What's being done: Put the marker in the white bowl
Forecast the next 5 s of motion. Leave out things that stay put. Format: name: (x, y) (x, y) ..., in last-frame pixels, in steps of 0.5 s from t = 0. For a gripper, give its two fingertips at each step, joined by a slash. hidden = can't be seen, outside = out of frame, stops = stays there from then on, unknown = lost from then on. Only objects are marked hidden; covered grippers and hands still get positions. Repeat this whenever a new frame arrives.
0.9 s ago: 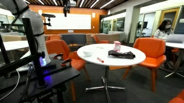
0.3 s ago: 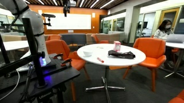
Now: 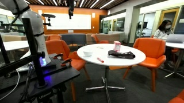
red marker: (100, 60) (100, 60) (100, 60) (100, 60) (100, 60) (100, 60) (100, 60) (100, 60) (101, 60) (101, 56) (98, 51)
gripper: (72, 16)/(71, 19) (85, 26)/(84, 26) (92, 36)/(94, 34) (97, 45)/(101, 42) (98, 53)/(105, 51) (99, 58)/(106, 57) (100, 60)/(106, 58) (100, 61)/(105, 60) (102, 61)/(104, 61) (103, 58)/(104, 58) (101, 50)/(102, 49)

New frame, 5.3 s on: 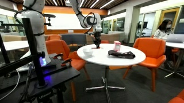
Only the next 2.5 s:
red marker: (96, 48) (91, 49) (88, 50) (89, 51) (89, 51) (90, 52)
gripper: (98, 49)/(99, 48) (93, 49)/(94, 49) (90, 50)/(91, 50) (90, 49)/(91, 49) (87, 45)/(89, 45) (86, 38)/(87, 39)

